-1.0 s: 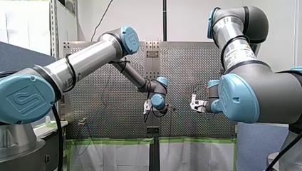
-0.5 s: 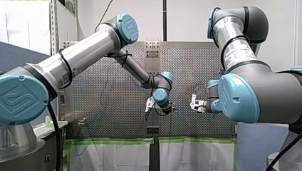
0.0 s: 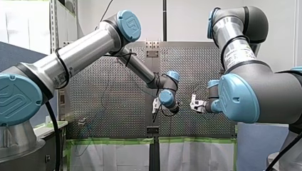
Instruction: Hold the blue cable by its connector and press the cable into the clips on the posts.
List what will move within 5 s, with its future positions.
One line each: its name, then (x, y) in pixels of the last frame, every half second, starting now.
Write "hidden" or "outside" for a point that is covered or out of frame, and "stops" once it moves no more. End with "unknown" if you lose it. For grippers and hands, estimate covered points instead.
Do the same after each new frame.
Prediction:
robot's left gripper: (177, 109) (176, 109) (176, 109) (174, 109) (173, 109) (172, 102) (166, 93) (160, 89) (154, 85) (148, 82) (141, 80)
robot's right gripper: (198, 109) (198, 109) (198, 109) (198, 109) (198, 109) (199, 109) (201, 109) (201, 109) (203, 109) (205, 99) (205, 89)

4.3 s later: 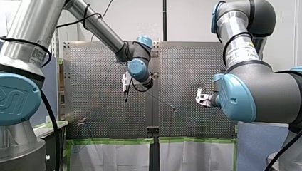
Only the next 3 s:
robot's left gripper: (150, 83) (144, 81) (137, 77) (136, 73) stops
robot's right gripper: (205, 103) (206, 93) (203, 90) stops

